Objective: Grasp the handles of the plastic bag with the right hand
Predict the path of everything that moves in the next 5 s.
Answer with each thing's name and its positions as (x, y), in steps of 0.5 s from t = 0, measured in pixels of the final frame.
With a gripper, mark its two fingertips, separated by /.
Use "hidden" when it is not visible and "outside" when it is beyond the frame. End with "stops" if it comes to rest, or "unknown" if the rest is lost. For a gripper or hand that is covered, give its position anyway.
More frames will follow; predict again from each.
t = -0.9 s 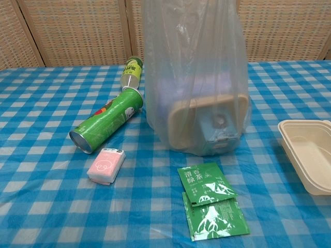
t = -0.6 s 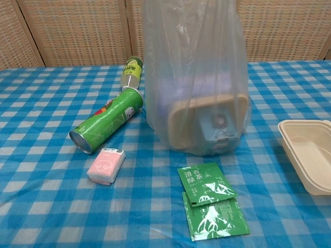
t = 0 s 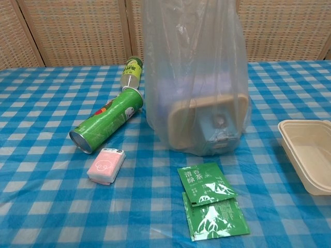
translucent plastic bag: (195, 75) (195, 75) (196, 75) (193, 75) (191, 75) (183, 76) (177, 77) (172, 78) (174, 77) (178, 75) (177, 76)
beige food tray: (207, 123) (207, 123) (207, 123) (207, 123) (207, 122) (205, 122) (204, 123) (202, 123) (200, 123) (195, 122) (184, 123)
small light blue box: (217, 129) (217, 129) (217, 129) (217, 128) (215, 127) (213, 127) (212, 129) (210, 129) (208, 130) (201, 129) (187, 129)
right gripper: outside outside outside outside outside outside (132, 2)/(134, 0) (112, 2)/(114, 0) outside outside outside

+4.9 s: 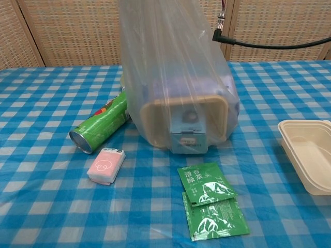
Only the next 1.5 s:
translucent plastic bag: (176, 75) (178, 78) (179, 80) (181, 81)
small light blue box: (188, 129) (185, 132) (183, 134) (183, 134)

